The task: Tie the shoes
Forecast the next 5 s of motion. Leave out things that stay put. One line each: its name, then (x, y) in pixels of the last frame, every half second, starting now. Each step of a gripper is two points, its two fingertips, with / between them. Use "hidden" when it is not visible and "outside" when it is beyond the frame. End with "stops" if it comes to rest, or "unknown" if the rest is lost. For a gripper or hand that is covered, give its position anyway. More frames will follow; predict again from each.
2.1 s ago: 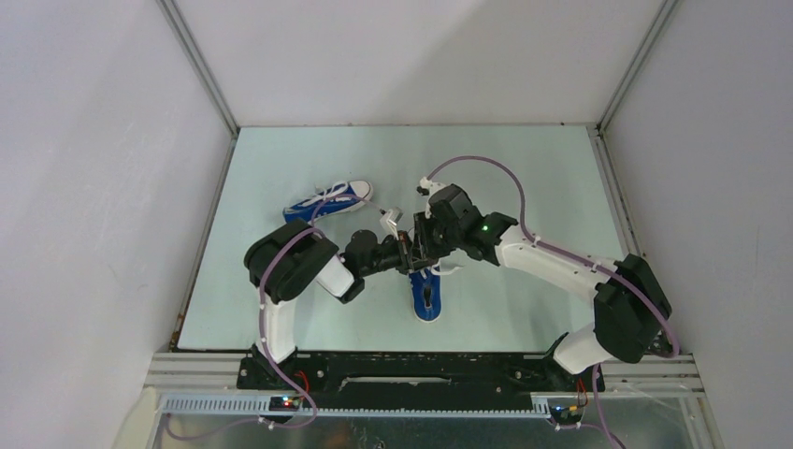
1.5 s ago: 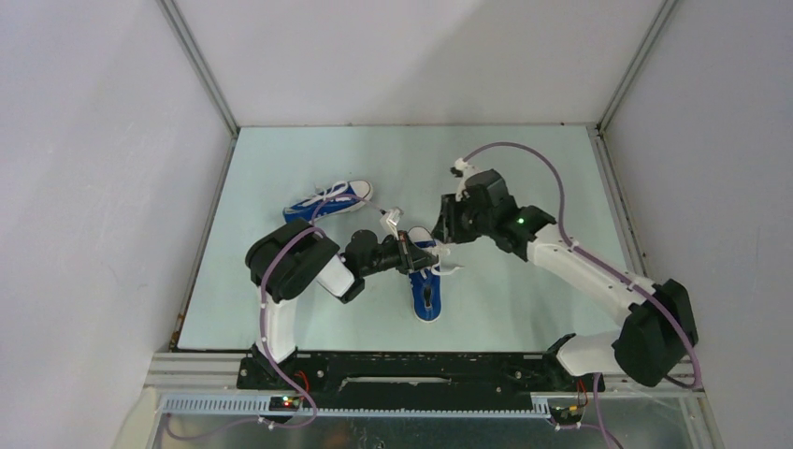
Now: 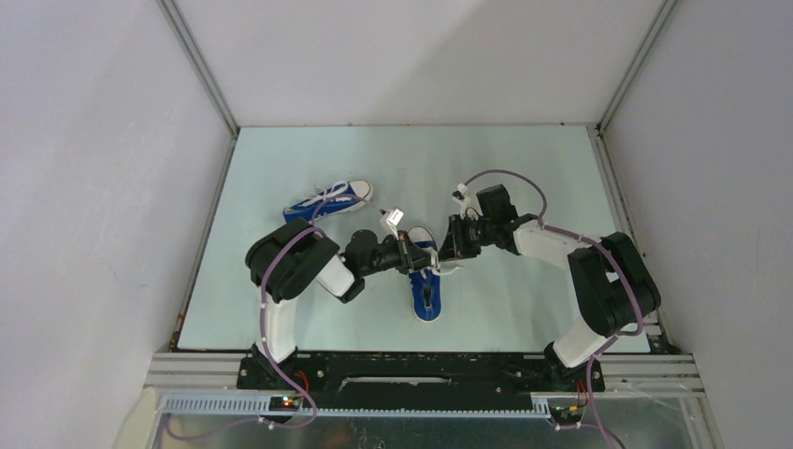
robot's left gripper: (438, 258)/(438, 258) (439, 259)/(439, 259) (440, 258)/(440, 258) (440, 258)/(440, 258) (440, 257)/(440, 257) (438, 255)/(438, 255) (435, 256)/(435, 256) (430, 262)/(431, 262) (425, 269)/(426, 268) (421, 271)/(425, 269) (393, 258)/(416, 253)

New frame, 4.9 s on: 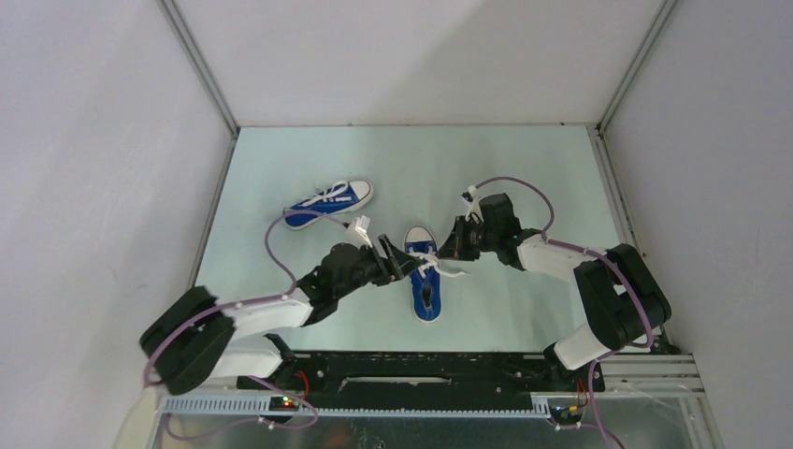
robot's left gripper: (405, 266)/(421, 261) (359, 269)/(380, 256) (402, 267)/(419, 255) (423, 267)/(437, 258) (423, 270)/(434, 264) (429, 265)/(429, 265) (427, 271)/(427, 271) (415, 275)/(415, 275) (413, 278)/(413, 278) (402, 279)/(402, 279) (398, 274)/(398, 274)
robot's right gripper: (436, 255)/(436, 255) (434, 255)/(434, 255) (433, 255)/(433, 255) (432, 257)/(432, 257) (432, 257)/(432, 257) (431, 257)/(431, 257) (435, 257)/(435, 257) (440, 258)/(440, 258) (446, 260)/(446, 260) (452, 261)/(452, 261) (451, 254)/(451, 254)

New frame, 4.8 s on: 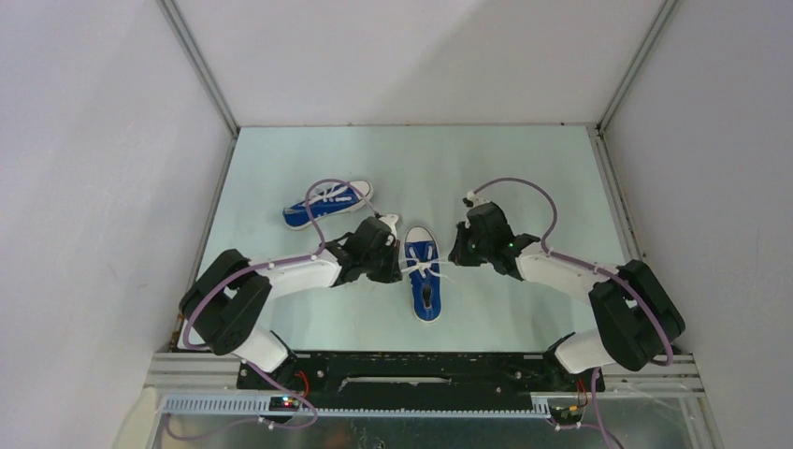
robot's right gripper: (451, 257)/(451, 257) (445, 260)/(445, 260) (447, 255)/(453, 255) (444, 253)/(453, 244) (435, 258)/(438, 247) (438, 258)/(440, 249) (434, 261)/(436, 253) (431, 259)/(431, 259) (436, 258)/(436, 258) (443, 252)/(443, 252) (456, 260)/(456, 260)

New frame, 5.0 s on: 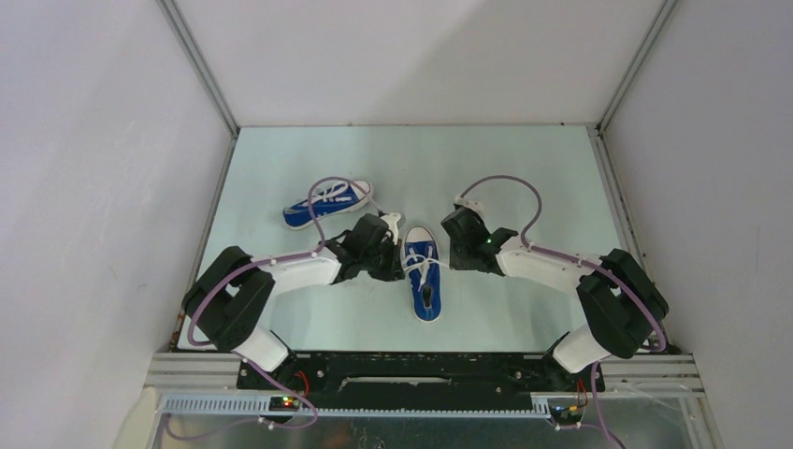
robot's left gripper: (403, 276)/(403, 276) (402, 274)/(402, 274) (395, 270)/(395, 270) (395, 268)/(395, 268) (390, 265)/(390, 265) (365, 264)/(386, 260) (316, 220)/(350, 213) (269, 241)/(304, 228) (254, 238)/(286, 228) (257, 224)/(291, 217) (256, 221)/(290, 214)
robot's right gripper: (457, 261)/(457, 261) (464, 261)/(464, 261) (470, 265)/(470, 265) (472, 266)/(472, 266) (475, 263)/(475, 263) (468, 245)/(489, 254) (461, 210)/(490, 209) (528, 190)/(564, 194) (525, 230)/(559, 233) (528, 214)/(561, 217) (526, 215)/(560, 217)

